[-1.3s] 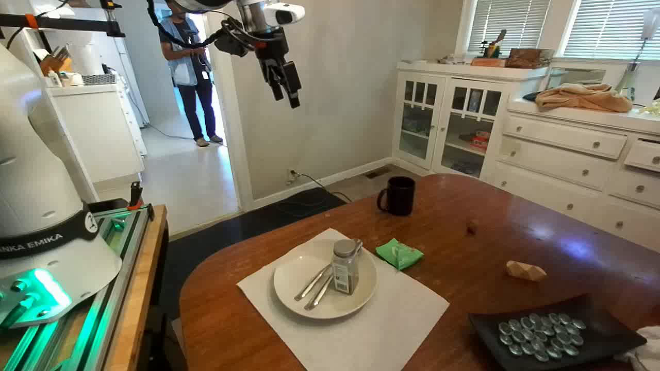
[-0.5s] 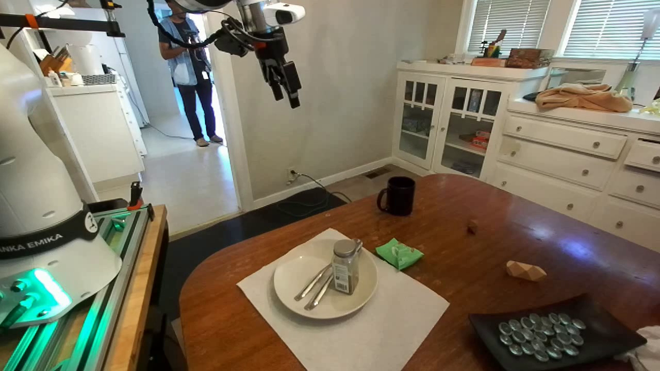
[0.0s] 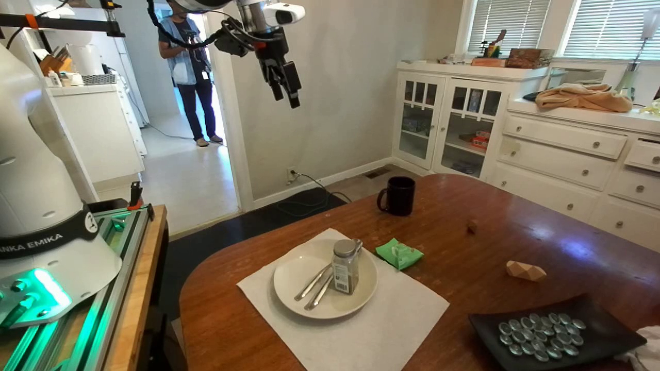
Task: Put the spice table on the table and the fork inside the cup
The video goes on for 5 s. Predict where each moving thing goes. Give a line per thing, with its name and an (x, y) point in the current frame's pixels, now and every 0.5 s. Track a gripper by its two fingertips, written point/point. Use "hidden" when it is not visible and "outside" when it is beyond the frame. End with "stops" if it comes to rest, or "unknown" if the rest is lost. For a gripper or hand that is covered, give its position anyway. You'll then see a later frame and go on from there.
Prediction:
gripper: (296, 107)/(280, 100) (301, 105)/(285, 99) (326, 112)/(303, 104) (325, 137)/(298, 126) (326, 137)/(298, 126) (316, 193)/(292, 173) (298, 252)/(279, 222) (294, 291)/(278, 256) (311, 301)/(294, 266) (337, 275)/(319, 244) (344, 274)/(324, 244)

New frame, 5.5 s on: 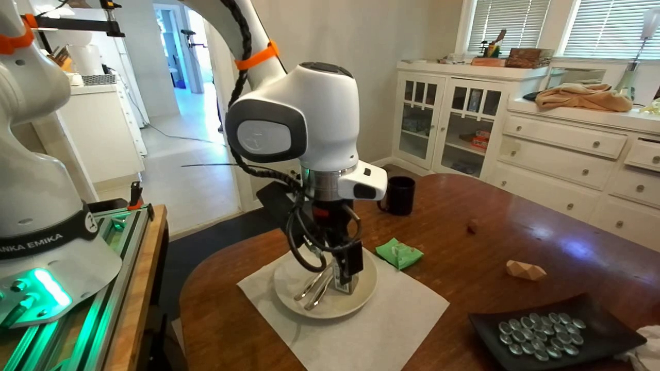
glass spice jar with silver lid: (345, 267) (345, 267) (345, 267) (345, 267) (346, 267) (347, 267) (348, 266) (348, 266) (353, 262) (360, 258) (368, 253)
gripper: (345, 281)/(320, 253) (347, 282)/(318, 257) (354, 273)/(314, 259) (366, 274)/(325, 262) (367, 266)/(330, 258) (363, 261)/(343, 258) (372, 258)/(337, 251) (372, 263)/(335, 254) (361, 275)/(334, 268) (358, 272)/(338, 267) (376, 261)/(356, 254)

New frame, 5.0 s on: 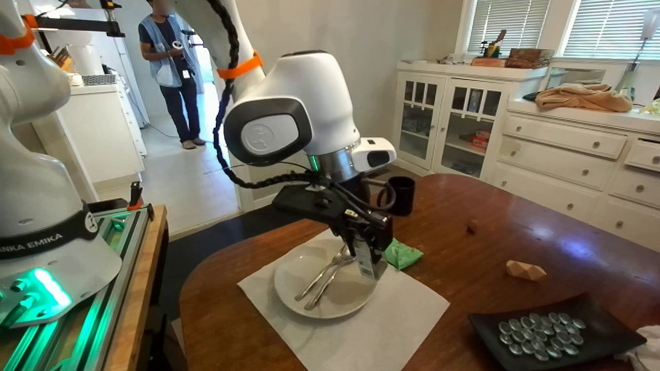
glass spice jar with silver lid: (368, 253) (396, 262) (417, 280) (420, 314) (423, 323) (425, 331) (427, 337) stops
gripper: (376, 261)/(356, 254) (399, 276)/(381, 259) (418, 300)/(402, 275) (417, 335)/(406, 308) (423, 353)/(414, 325) (427, 363)/(417, 333) (423, 351)/(405, 303) (400, 314)/(383, 275) (369, 289)/(344, 259) (345, 306)/(308, 280) (344, 300)/(300, 288)

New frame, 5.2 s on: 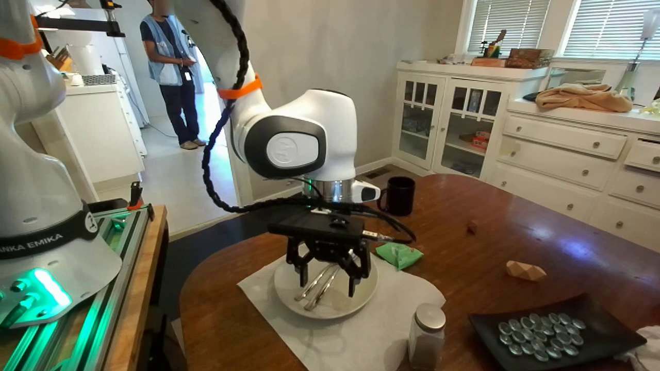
silver spoon: (335, 273) (335, 273) (336, 276) (339, 274) (355, 253) (393, 209) (392, 202) (395, 194) (397, 172) (402, 167) (407, 168)
gripper: (349, 293)/(305, 285) (352, 295)/(312, 287) (347, 291)/(327, 287) (342, 284)/(335, 283) (360, 265)/(353, 264) (401, 217)/(394, 219) (399, 210)/(392, 211) (405, 205)/(398, 206) (408, 187)/(401, 189) (413, 185)/(406, 187) (415, 185)/(409, 187)

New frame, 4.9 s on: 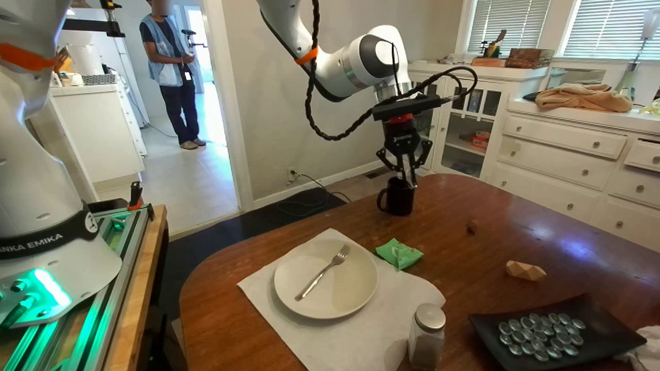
silver spoon: (406, 168) (410, 169) (409, 168) (414, 173) (415, 177) (414, 178) (411, 178) (408, 182) (402, 187) stops
gripper: (415, 185)/(408, 186) (419, 185)/(412, 187) (420, 179)/(413, 180) (424, 181)/(419, 183) (423, 179)/(418, 181) (425, 177)/(420, 178) (420, 176)/(415, 177) (417, 181)/(413, 182) (414, 182)/(409, 183) (420, 179)/(404, 180) (427, 165)/(403, 170)

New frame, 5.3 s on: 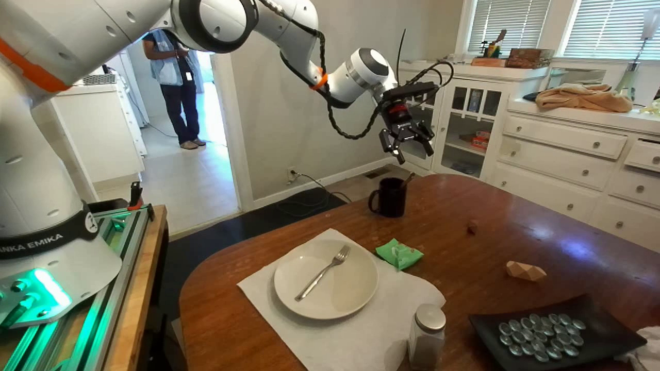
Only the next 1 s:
gripper: (432, 154)/(406, 162) (439, 142)/(409, 155) (435, 136)/(403, 150)

